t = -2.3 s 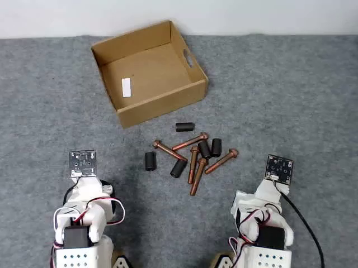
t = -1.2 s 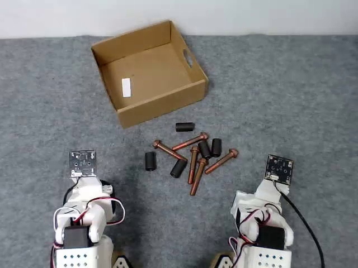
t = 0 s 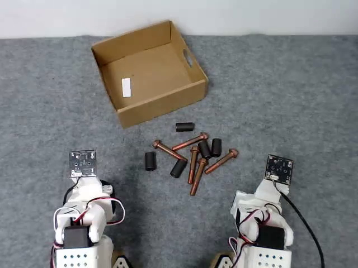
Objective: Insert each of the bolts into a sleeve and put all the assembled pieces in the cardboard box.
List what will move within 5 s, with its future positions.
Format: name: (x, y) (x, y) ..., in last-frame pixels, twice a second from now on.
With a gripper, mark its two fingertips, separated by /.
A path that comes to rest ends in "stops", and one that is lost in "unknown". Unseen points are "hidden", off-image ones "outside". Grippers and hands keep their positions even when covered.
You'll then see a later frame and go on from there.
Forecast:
copper bolt: (222, 161) (222, 161) (222, 161) (222, 161) (222, 161) (222, 161) (222, 161) (227, 167) stops
right gripper: (249, 200)/(255, 201) (238, 199)/(243, 199) (238, 180)/(244, 179) (235, 160)/(243, 160) (222, 150)/(234, 148) (210, 151)/(225, 149) (209, 152)/(224, 150) (211, 151)/(222, 150) (236, 145)/(247, 144) (256, 165)/(267, 166) (261, 183)/(273, 186)

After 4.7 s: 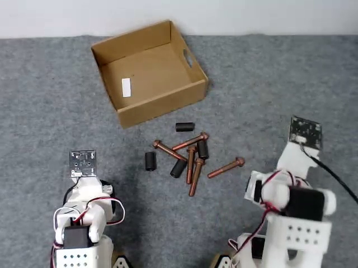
left gripper: (101, 182)/(106, 183) (101, 181)/(106, 183) (91, 150)/(97, 150) (144, 149)/(150, 150) (179, 147)/(187, 149) (186, 155)/(197, 158) (191, 162)/(204, 167) (193, 170)/(208, 176) (192, 166)/(205, 170) (197, 169)/(205, 172) (190, 158)/(199, 161)
right gripper: (263, 180)/(275, 183) (260, 185)/(271, 188) (257, 186)/(268, 190) (257, 186)/(268, 189) (257, 186)/(268, 189) (257, 186)/(268, 189) (257, 186)/(268, 189) (257, 186)/(268, 189) (257, 186)/(268, 189) (257, 186)/(268, 189) (257, 182)/(270, 186)

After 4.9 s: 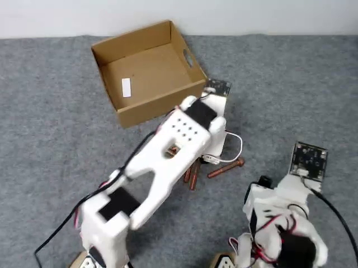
black sleeve: (264, 184) (266, 178) (226, 179) (200, 181) (192, 186) (190, 185) (189, 185) (189, 186) (191, 184) (201, 165) (196, 121)
copper bolt: (196, 170) (179, 180) (176, 171) (176, 160) (179, 157) (179, 165) (179, 168) (183, 178) (191, 180) (202, 160) (196, 116)
left gripper: (194, 157)/(202, 159) (177, 164)/(187, 166) (169, 157)/(183, 161) (164, 149)/(181, 153) (166, 145)/(182, 151) (167, 154)/(183, 160) (168, 159)/(184, 164) (171, 170)/(188, 178) (164, 166)/(187, 180) (132, 157)/(141, 160) (98, 166)/(103, 168)
right gripper: (257, 184)/(270, 188) (258, 178)/(272, 180) (219, 181)/(232, 180) (193, 185)/(206, 180) (186, 190)/(198, 182) (183, 188)/(195, 179) (183, 188)/(195, 179) (183, 190)/(194, 178) (186, 188)/(198, 175) (195, 165)/(209, 159) (187, 122)/(202, 119)

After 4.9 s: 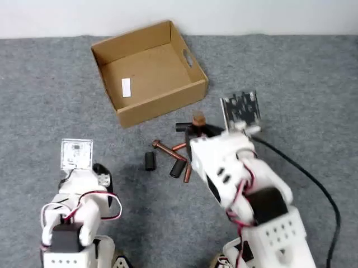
black sleeve: (199, 130) (184, 85) hidden hidden hidden hidden hidden hidden hidden (167, 94) (167, 94)
copper bolt: (199, 125) (184, 80) (171, 70) (165, 81) (164, 88) hidden (166, 91) (166, 91) hidden (166, 91) (166, 91)
left gripper: (96, 165)/(101, 166) (103, 173)/(108, 174) (102, 172)/(107, 173) stops
right gripper: (190, 131)/(205, 128) (176, 86)/(191, 84) (165, 75)/(177, 72) (161, 85)/(172, 82) (158, 93)/(173, 88) (165, 82)/(180, 76) (171, 123)/(185, 117) (169, 147)/(182, 140) (166, 157)/(180, 153) (166, 163)/(182, 164) (168, 168)/(184, 171)

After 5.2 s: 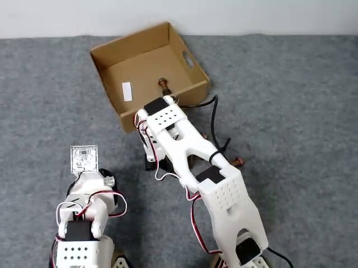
black sleeve: (178, 168) hidden hidden hidden hidden (257, 179) stops
left gripper: (101, 170)/(106, 171) (101, 170)/(106, 171) (101, 170)/(106, 171) (101, 170)/(106, 171) (109, 164)/(114, 165) (103, 155)/(111, 157) (129, 153)/(142, 148) (141, 151)/(152, 146) (153, 149)/(163, 144) (157, 147)/(166, 143) (156, 146)/(165, 143)
right gripper: (170, 169)/(185, 172) (172, 162)/(186, 164) (175, 155)/(187, 157) (177, 148)/(189, 149) (251, 169)/(262, 174) (249, 176)/(263, 181) stops

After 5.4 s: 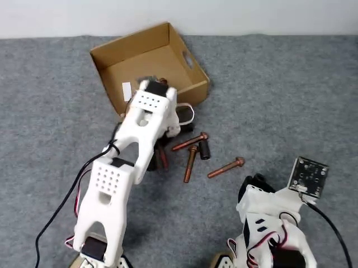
black sleeve: (257, 180) (249, 181) (229, 186) (205, 193) (186, 198) (179, 200) stops
copper bolt: (162, 152) (155, 144) (144, 150) (132, 161) (135, 170) (149, 176) (159, 180) (166, 183) (169, 179) (169, 191) (169, 198)
left gripper: (156, 145)/(164, 142) (150, 131)/(160, 130) (137, 138)/(148, 138) (121, 151)/(135, 150) (120, 161)/(135, 161) (134, 167)/(149, 167) (145, 170)/(161, 171) (153, 173)/(169, 175) (159, 169)/(173, 171) (158, 183)/(172, 187) (157, 191)/(172, 196)
right gripper: (249, 178)/(264, 183) (241, 179)/(256, 182) (220, 186)/(235, 186) (197, 195)/(212, 190) (178, 202)/(191, 192) (170, 205)/(183, 191) (170, 205)/(183, 191) (171, 205)/(183, 192) (171, 205)/(183, 192) (171, 207)/(181, 192) (172, 208)/(180, 192)

